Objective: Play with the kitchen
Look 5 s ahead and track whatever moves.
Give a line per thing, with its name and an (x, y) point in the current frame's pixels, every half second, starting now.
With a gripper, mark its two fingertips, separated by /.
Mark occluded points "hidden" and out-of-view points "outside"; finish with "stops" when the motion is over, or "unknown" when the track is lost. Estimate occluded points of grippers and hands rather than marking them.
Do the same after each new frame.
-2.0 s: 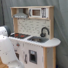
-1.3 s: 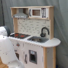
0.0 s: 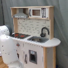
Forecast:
white robot gripper: outside (5, 51)/(10, 52) (7, 51)/(12, 52) (8, 50)/(13, 52) (9, 50)/(14, 51) (10, 49)/(16, 50) (12, 48)/(17, 49) (13, 46)/(18, 48) (13, 46)/(19, 48) (14, 45)/(19, 48) (15, 44)/(19, 48)

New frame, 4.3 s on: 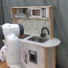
white robot gripper: (14, 45)/(19, 47) (15, 44)/(19, 48) (15, 44)/(19, 48) (16, 43)/(19, 48) (16, 43)/(19, 48) (17, 43)/(19, 47) (17, 43)/(19, 46) (17, 44)/(19, 46) (17, 44)/(19, 45) (17, 45)/(19, 45) (17, 45)/(18, 44)

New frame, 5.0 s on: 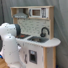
white robot gripper: (17, 45)/(18, 44) (17, 46)/(18, 44) (17, 46)/(18, 44) (17, 46)/(18, 44) (16, 47)/(18, 44) (15, 47)/(19, 45) (13, 47)/(18, 47) (11, 47)/(16, 48) (9, 47)/(14, 49) (8, 48)/(14, 50) (8, 49)/(13, 51)

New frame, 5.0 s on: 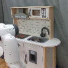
white robot gripper: (8, 49)/(13, 51) (8, 50)/(13, 52) (9, 50)/(13, 53) (10, 49)/(13, 53) (11, 49)/(13, 54) (12, 48)/(14, 53) (12, 48)/(14, 53) (13, 48)/(14, 53) (14, 48)/(14, 53) (14, 48)/(14, 52) (14, 48)/(14, 52)

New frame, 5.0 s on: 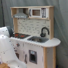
white oven door with window: (15, 54) (14, 54) (14, 54) (13, 55) hidden hidden hidden hidden hidden hidden hidden
white robot gripper: (14, 48)/(14, 52) (13, 49)/(13, 52) (12, 50)/(13, 52) (11, 51)/(11, 52) (9, 52)/(9, 53) (7, 53)/(8, 54) (5, 54)/(5, 55) (3, 55)/(3, 57) (1, 57)/(1, 58) outside outside

